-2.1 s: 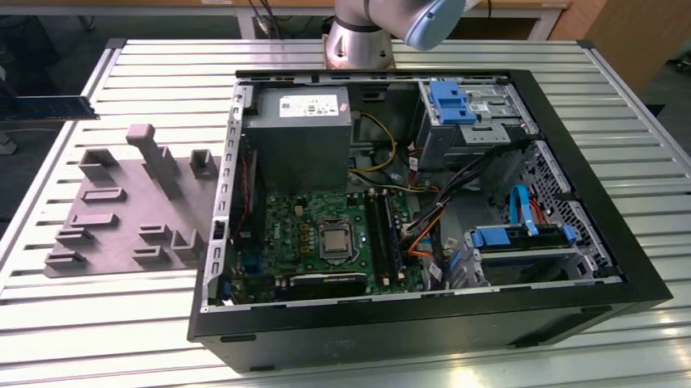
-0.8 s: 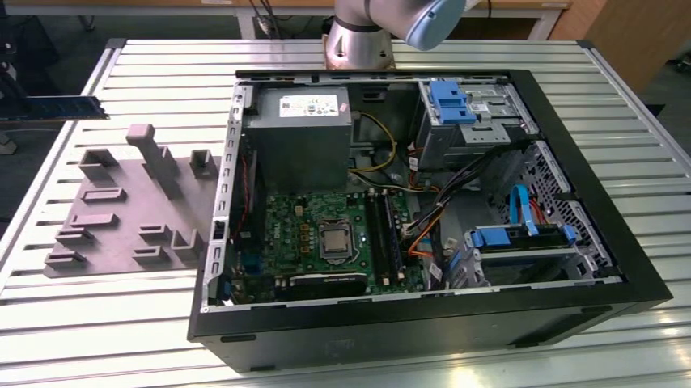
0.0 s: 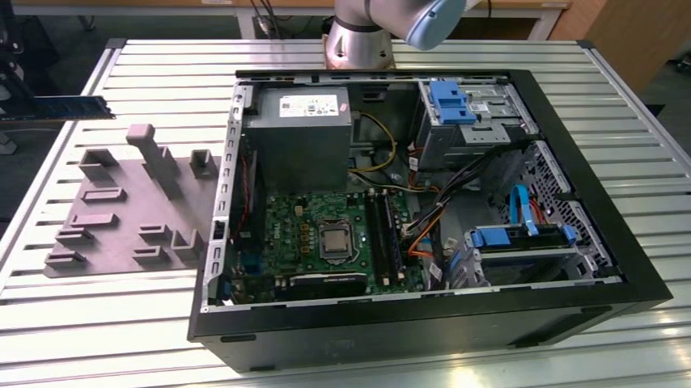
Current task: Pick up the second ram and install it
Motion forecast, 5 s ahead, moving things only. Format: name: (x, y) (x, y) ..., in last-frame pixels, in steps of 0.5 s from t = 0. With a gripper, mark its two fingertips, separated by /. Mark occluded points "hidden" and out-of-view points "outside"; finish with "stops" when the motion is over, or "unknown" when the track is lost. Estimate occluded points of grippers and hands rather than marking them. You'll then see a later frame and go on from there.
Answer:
blue RAM stick: (26, 109) (31, 109) (36, 109) (40, 109) (44, 109) (50, 108) (55, 108) (60, 108) (65, 108) (70, 108) (76, 108)
gripper: (30, 126)/(28, 129) (34, 125)/(33, 128) (39, 125)/(37, 128) (43, 125)/(41, 128) (47, 125)/(46, 128) (52, 125)/(50, 128) (57, 124)/(55, 127) (62, 124)/(61, 127) (67, 124)/(66, 127) (72, 124)/(71, 127) (78, 124)/(76, 126)

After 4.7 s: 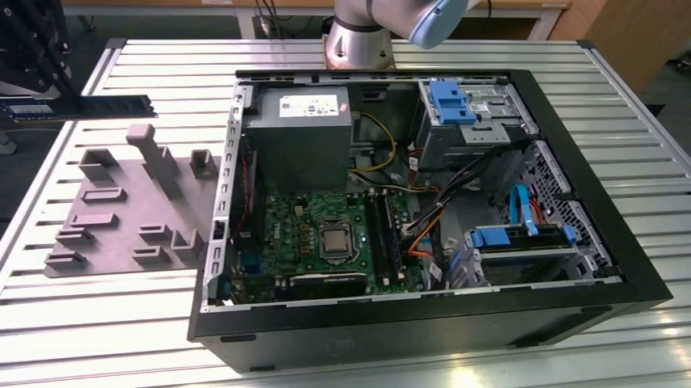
blue RAM stick: (72, 108) (79, 108) (85, 108) (91, 108) (97, 107) (104, 107) (112, 107) (123, 106) (134, 106) (146, 106) (162, 106)
gripper: (74, 124)/(73, 127) (80, 124)/(78, 126) (85, 123)/(84, 126) (91, 123)/(90, 126) (97, 123)/(96, 126) (103, 123)/(102, 125) (110, 122)/(108, 125) (117, 122)/(116, 125) (129, 121)/(128, 124) (143, 121)/(142, 124) (158, 120)/(157, 123)

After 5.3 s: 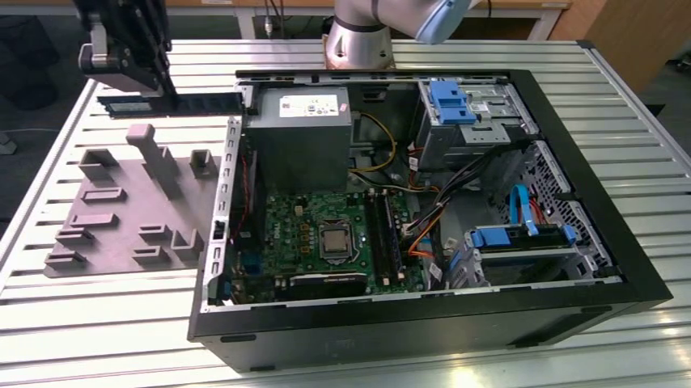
blue RAM stick: (172, 106) (189, 105) (205, 104) (222, 104) (239, 104) (256, 104) (273, 103) (291, 103) (308, 102) (325, 102) (340, 101)
gripper: (167, 120)/(167, 123) (183, 119)/(182, 122) (199, 118)/(198, 121) (215, 118)/(214, 120) (231, 117)/(231, 120) (248, 116)/(248, 119) (265, 116)/(265, 118) (282, 115)/(282, 117) (298, 114)/(298, 117) (315, 113)/(315, 116) (333, 113)/(333, 115)

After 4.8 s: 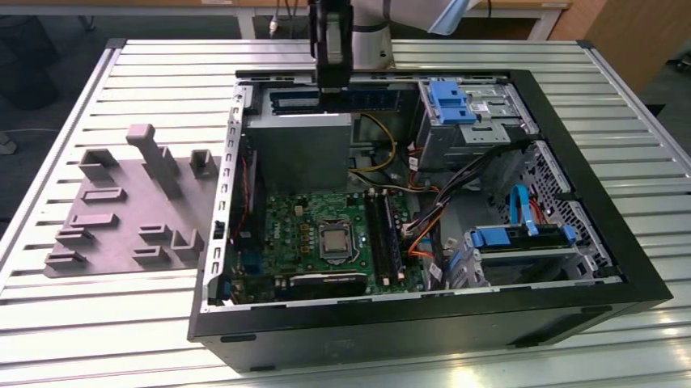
blue RAM stick: (336, 101) (345, 101) (349, 101) stops
gripper: (327, 113)/(327, 115) (337, 112)/(337, 115) (341, 112)/(341, 115) stops

